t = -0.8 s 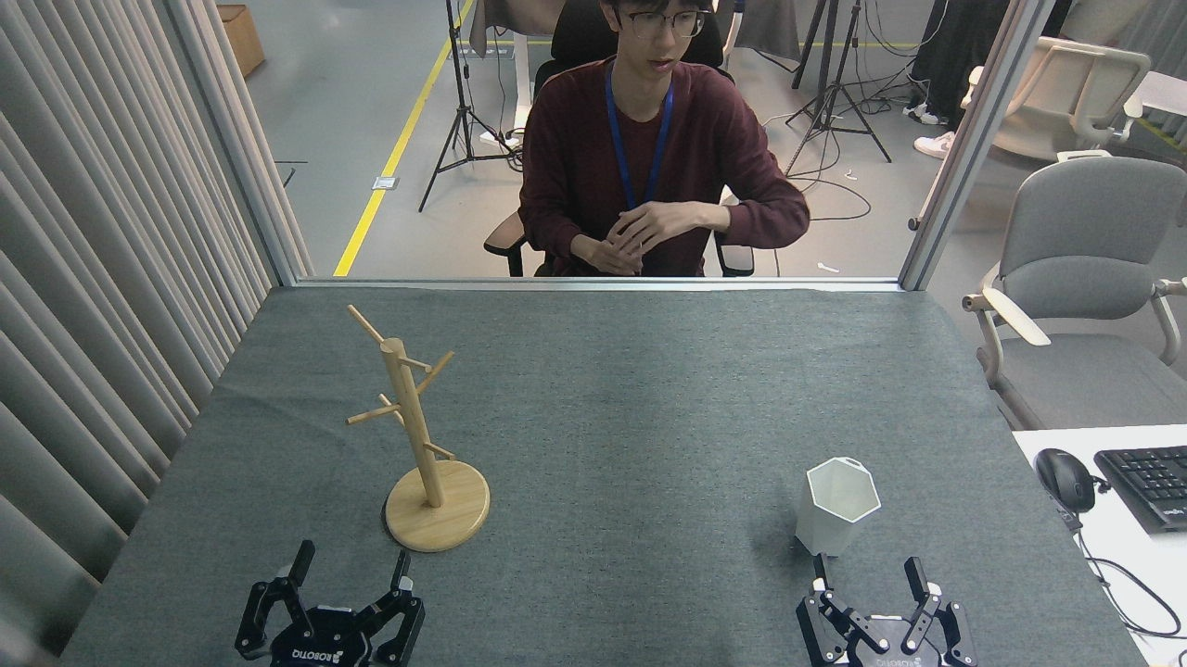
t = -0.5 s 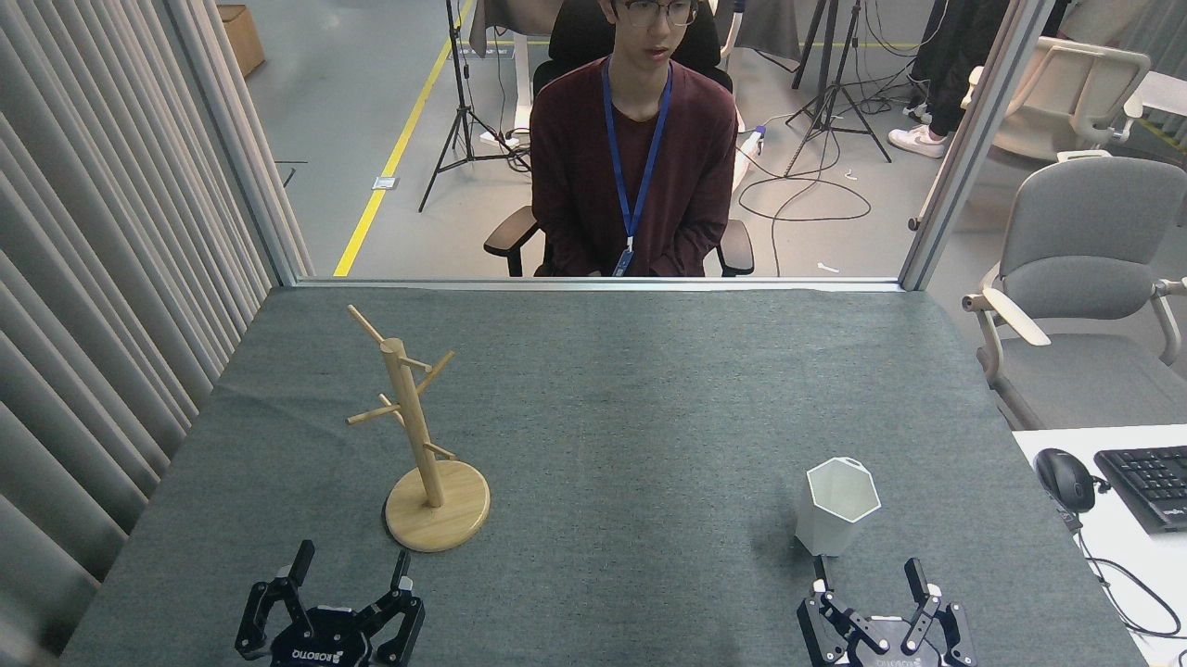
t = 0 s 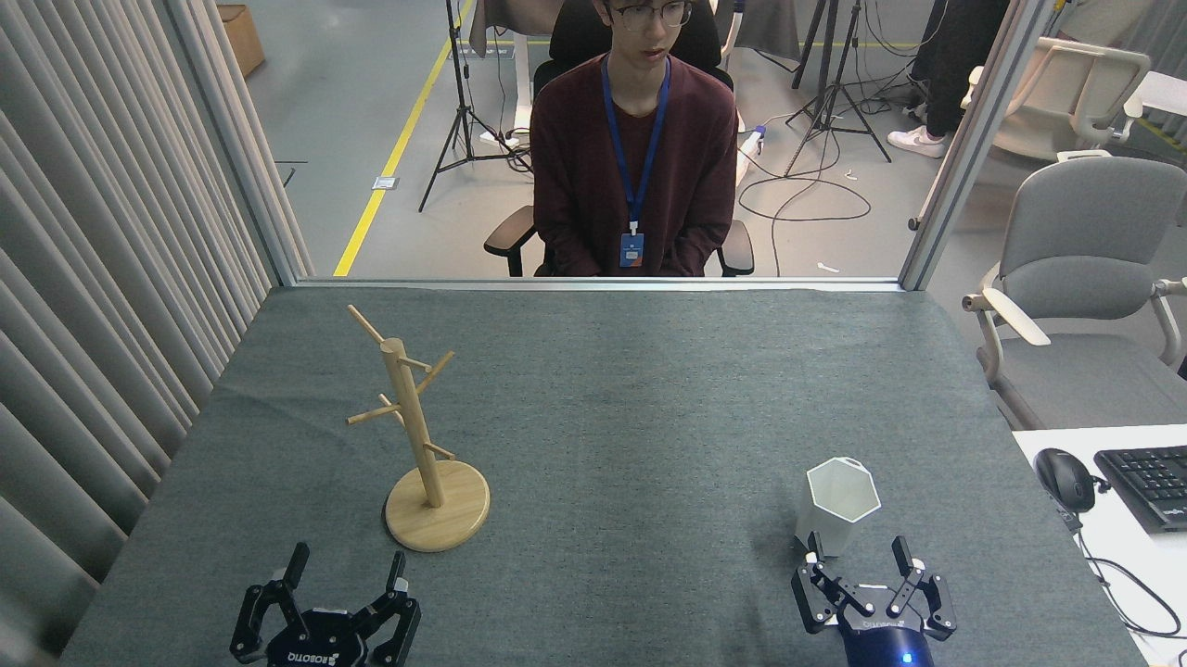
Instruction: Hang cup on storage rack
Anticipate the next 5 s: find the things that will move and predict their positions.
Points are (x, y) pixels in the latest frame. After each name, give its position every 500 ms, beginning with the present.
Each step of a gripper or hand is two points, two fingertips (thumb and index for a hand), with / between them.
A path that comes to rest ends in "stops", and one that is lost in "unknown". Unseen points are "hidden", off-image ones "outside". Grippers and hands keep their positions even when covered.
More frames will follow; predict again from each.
white hexagonal cup: (836, 506) (836, 506) (836, 506) (843, 501) (845, 466) (770, 478) (655, 517) (575, 557) (556, 578) (556, 574) (553, 569)
human hand on the left: outside outside outside (636, 91)/(645, 72) (681, 25)/(690, 14) outside outside outside outside outside outside
human hand on the right: outside outside outside (692, 96)/(684, 80) (703, 29)/(698, 15) outside outside outside outside outside outside
robot's left gripper: (309, 544)/(398, 549) (308, 544)/(396, 549) (307, 543)/(396, 548) (308, 539)/(396, 545) (355, 527)/(443, 545) (493, 562)/(572, 602) (534, 571)/(611, 615) (529, 567)/(607, 610) (520, 558)/(600, 598) (534, 545)/(591, 575) (531, 544)/(589, 574)
robot's right gripper: (890, 537)/(814, 536) (883, 514)/(809, 513) (881, 504)/(808, 502) (867, 492)/(818, 491) (873, 458)/(819, 459) (793, 475)/(737, 483) (645, 514)/(584, 534) (600, 550)/(537, 577) (583, 572)/(518, 603) (584, 572)/(520, 603) (611, 567)/(517, 610)

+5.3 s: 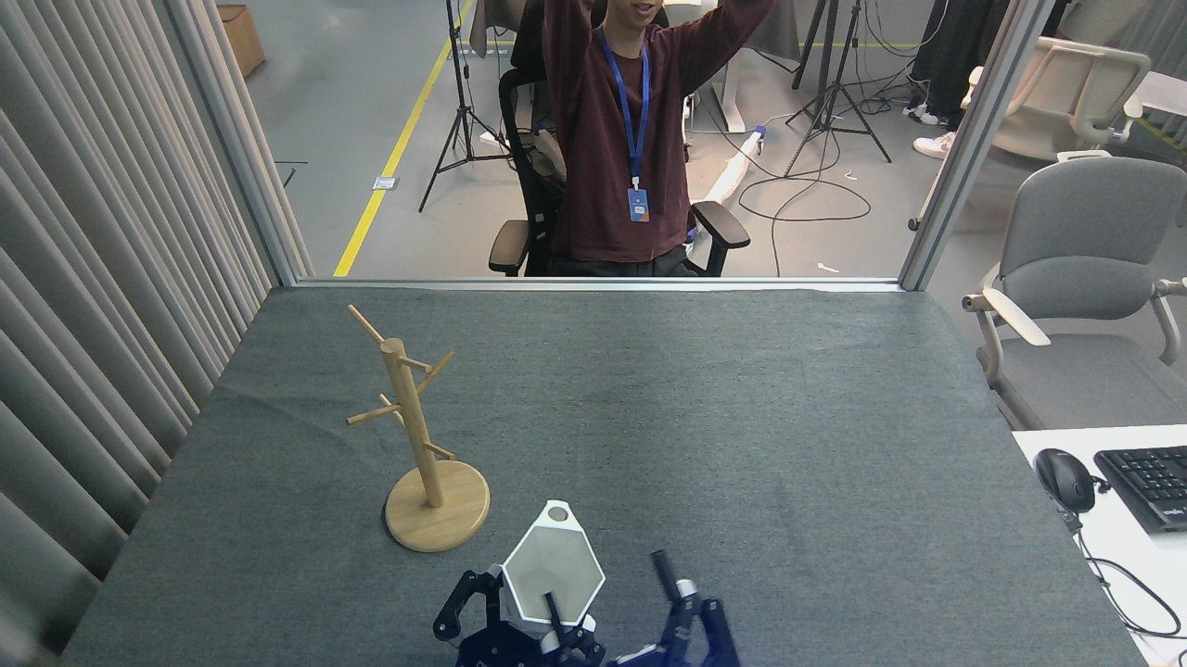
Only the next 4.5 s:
white hexagonal cup: (553, 567) (507, 548) (351, 510) (330, 466) (353, 456) (383, 453) stops
human hand on the left: outside outside outside (536, 209)/(522, 224) (523, 239)/(489, 242) (525, 242)/(495, 242) (540, 250)/(512, 253) (591, 269)/(579, 277) (566, 272)/(557, 280) (570, 273)/(561, 282)
human hand on the right: outside outside outside (716, 261)/(729, 275) (710, 248)/(735, 258) (706, 235)/(736, 240) (694, 238)/(721, 243) (664, 267)/(673, 276) (682, 272)/(690, 281) (687, 275)/(695, 283)
robot's left gripper: (531, 544)/(590, 575) (484, 531)/(548, 554) (284, 489)/(348, 493) (285, 451)/(340, 459) (311, 438)/(364, 448) (336, 439)/(412, 457) (343, 453)/(419, 472) (300, 504)/(385, 517) (303, 536)/(396, 541) (364, 537)/(453, 549)
robot's right gripper: (645, 551)/(544, 592) (859, 571)/(774, 563) (875, 577)/(789, 571) (875, 573)/(789, 568) (876, 573)/(790, 567) (876, 576)/(790, 570) (886, 578)/(800, 571) (886, 576)/(801, 569) (895, 572)/(808, 568) (898, 570)/(811, 567)

